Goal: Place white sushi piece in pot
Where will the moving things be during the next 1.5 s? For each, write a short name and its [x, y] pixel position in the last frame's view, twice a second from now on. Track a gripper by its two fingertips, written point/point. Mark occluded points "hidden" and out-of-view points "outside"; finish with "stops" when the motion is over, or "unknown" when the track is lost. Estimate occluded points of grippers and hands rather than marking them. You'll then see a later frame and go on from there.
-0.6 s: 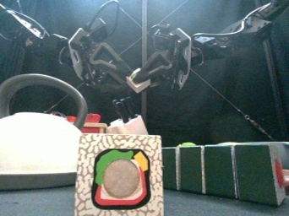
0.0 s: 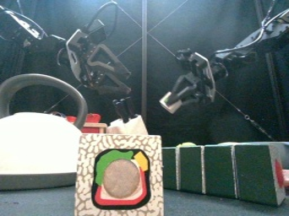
white sushi piece: [171, 102] [205, 133] [206, 138] hidden
right gripper: [167, 103]/[176, 104] [201, 136]/[209, 136] [202, 142]/[215, 141] [202, 145]/[225, 145]

